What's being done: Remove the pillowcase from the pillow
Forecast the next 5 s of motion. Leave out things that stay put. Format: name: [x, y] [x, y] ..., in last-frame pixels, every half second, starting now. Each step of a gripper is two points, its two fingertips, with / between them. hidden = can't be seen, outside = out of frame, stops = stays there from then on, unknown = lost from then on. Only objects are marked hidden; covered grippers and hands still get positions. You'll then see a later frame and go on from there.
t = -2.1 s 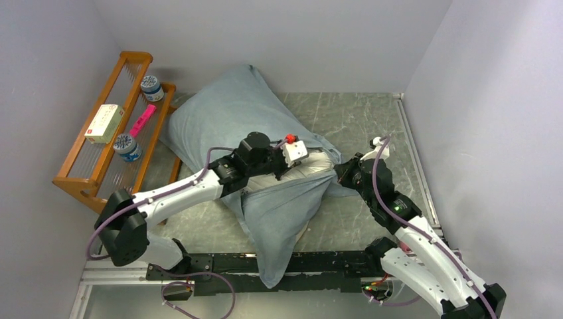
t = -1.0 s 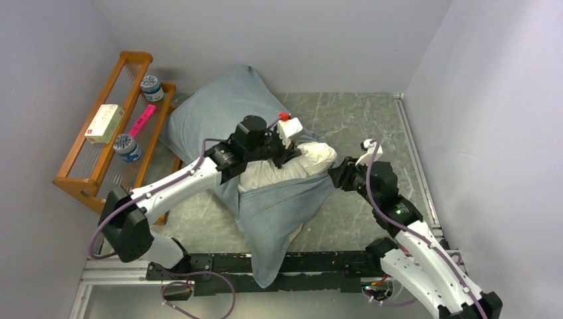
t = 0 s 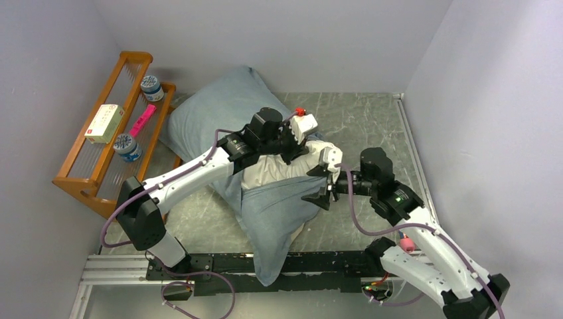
robot's left gripper: [308, 150]/[308, 151] [306, 153]/[307, 153] [308, 152]/[308, 153] [317, 150]/[317, 151] [309, 136]/[318, 149] [272, 128]/[287, 144] [250, 176]/[265, 188] [260, 183]/[277, 192] [264, 188]/[285, 196] [277, 187]/[282, 188] [285, 179]/[285, 179]
robot's right gripper: [302, 196]/[307, 174] [287, 199]/[288, 176] [287, 200]/[287, 191] [293, 202]/[293, 201] stops

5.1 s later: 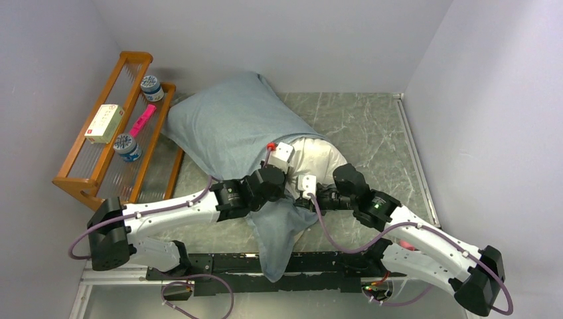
robot's left gripper: [286, 175]/[286, 175] [288, 169]/[288, 169] [291, 163]/[291, 163] [296, 160]/[296, 160] [294, 163]/[294, 163] [293, 164]/[293, 164] [298, 161]/[298, 161] [303, 154]/[303, 154] [303, 152]/[303, 152] [298, 156]/[298, 156] [298, 156]/[298, 156]
robot's right gripper: [293, 204]/[293, 203] [296, 206]/[296, 205] [296, 208]/[296, 207] [287, 213]/[288, 201] [288, 198]/[292, 182] [284, 202]/[287, 187] [288, 208]/[288, 208] [294, 213]/[294, 212] [293, 213]/[293, 204] [289, 203]/[291, 184] [287, 198]/[291, 179]

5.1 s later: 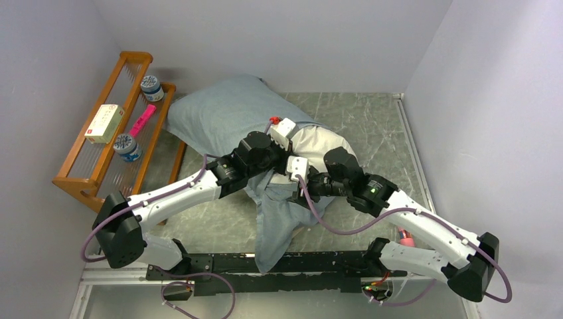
white pillow: [260, 147] [261, 147] [262, 145] [263, 144] [260, 146] [260, 146] [261, 146] [261, 146] [264, 142] [266, 138] [266, 137]
blue-grey pillowcase: [250, 148] [250, 148] [251, 146] [250, 144] [248, 146] [248, 146] [248, 146] [249, 147] [249, 141] [249, 136] [248, 134]
robot's left gripper: [298, 156]/[298, 156] [298, 157]/[298, 157] [304, 149]/[304, 149] [301, 144]/[304, 146] [281, 155]/[295, 167] [278, 183]/[295, 197] [282, 186]/[297, 196] [290, 186]/[290, 186] [298, 164]/[298, 164] [308, 149]/[308, 149] [304, 148]/[304, 148]
robot's right gripper: [287, 198]/[290, 180] [288, 203]/[288, 202] [291, 206]/[291, 206] [292, 208]/[292, 208] [288, 212]/[288, 212] [288, 212]/[288, 212] [288, 212]/[288, 212] [290, 210]/[290, 210] [292, 210]/[292, 210] [292, 208]/[292, 208] [284, 205]/[284, 202]

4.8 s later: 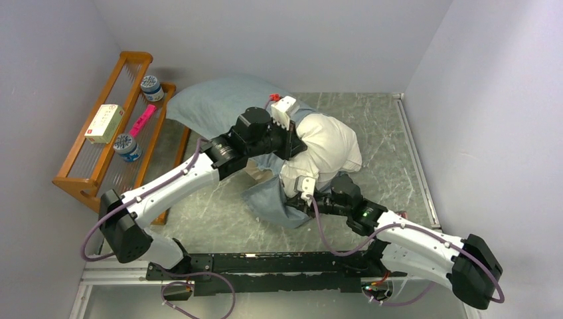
robot's left gripper: [306, 146]/[307, 146] [298, 152]/[298, 153] [280, 160]/[280, 160] [265, 158]/[275, 167] [264, 148]/[279, 167] [250, 152]/[267, 170] [248, 176]/[265, 189] [259, 181]/[274, 192] [254, 183]/[270, 193] stops
robot's right gripper: [285, 203]/[285, 203] [287, 208]/[290, 193] [295, 201]/[305, 181] [300, 194]/[318, 183] [292, 190]/[309, 179] [296, 169]/[314, 161] [310, 160]/[330, 153] [308, 180]/[325, 156] [290, 212]/[295, 181] [282, 222]/[286, 191] [289, 216]/[293, 188]

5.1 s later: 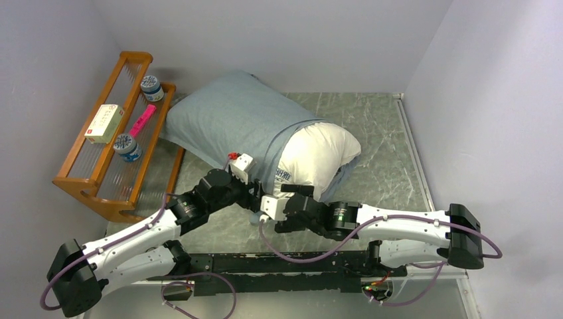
white pillow: [259, 140] [260, 136] [261, 132] [261, 131] [264, 130] [269, 131] [272, 133] [273, 135] [269, 141] [266, 149] [265, 150]
blue-grey pillowcase: [245, 134] [245, 133] [246, 131] [246, 130] [247, 129] [250, 126] [252, 123] [252, 121] [248, 122] stops
robot's left gripper: [255, 185]/[271, 196] [262, 189]/[275, 202] [267, 189]/[280, 201] [275, 194]/[290, 202] [279, 186]/[279, 186] [270, 175]/[270, 175] [266, 157]/[266, 157] [263, 156]/[263, 156] [239, 170]/[244, 169] [219, 165]/[240, 164] [233, 149]/[255, 159]
robot's right gripper: [290, 212]/[295, 187] [298, 188]/[299, 187] [299, 179]/[299, 178] [297, 177]/[297, 176] [306, 172]/[306, 171] [318, 170]/[318, 170] [329, 169]/[329, 168] [326, 176]/[327, 175] [290, 195]/[293, 188] [267, 193]/[275, 169] [285, 159]/[302, 144]

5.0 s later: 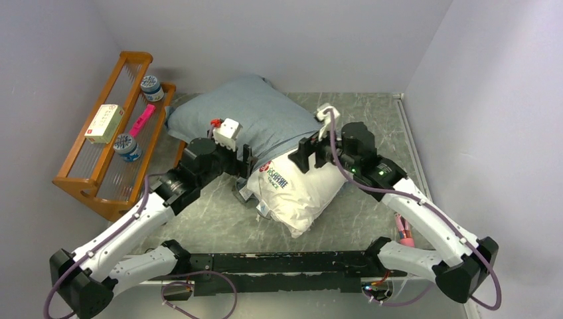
white pillow: [265, 150] [264, 150] [263, 151] [260, 154] [256, 158] [255, 158] [253, 159] [254, 160] stops
robot's left gripper: [235, 148]/[257, 158] [269, 134]/[288, 148] [314, 155]/[328, 172] [303, 169]/[315, 183] [285, 183]/[297, 194] [286, 187]/[296, 196] [279, 188]/[290, 198] [286, 152]/[303, 170] [308, 133]/[323, 152] [319, 144]/[329, 163] [321, 152]/[323, 155]
robot's right gripper: [289, 155]/[307, 141] [323, 152]/[345, 150] [325, 156]/[347, 154] [331, 158]/[354, 156] [326, 156]/[349, 156] [323, 157]/[346, 158] [328, 164]/[329, 164] [328, 167]/[328, 166] [328, 169]/[328, 169] stops

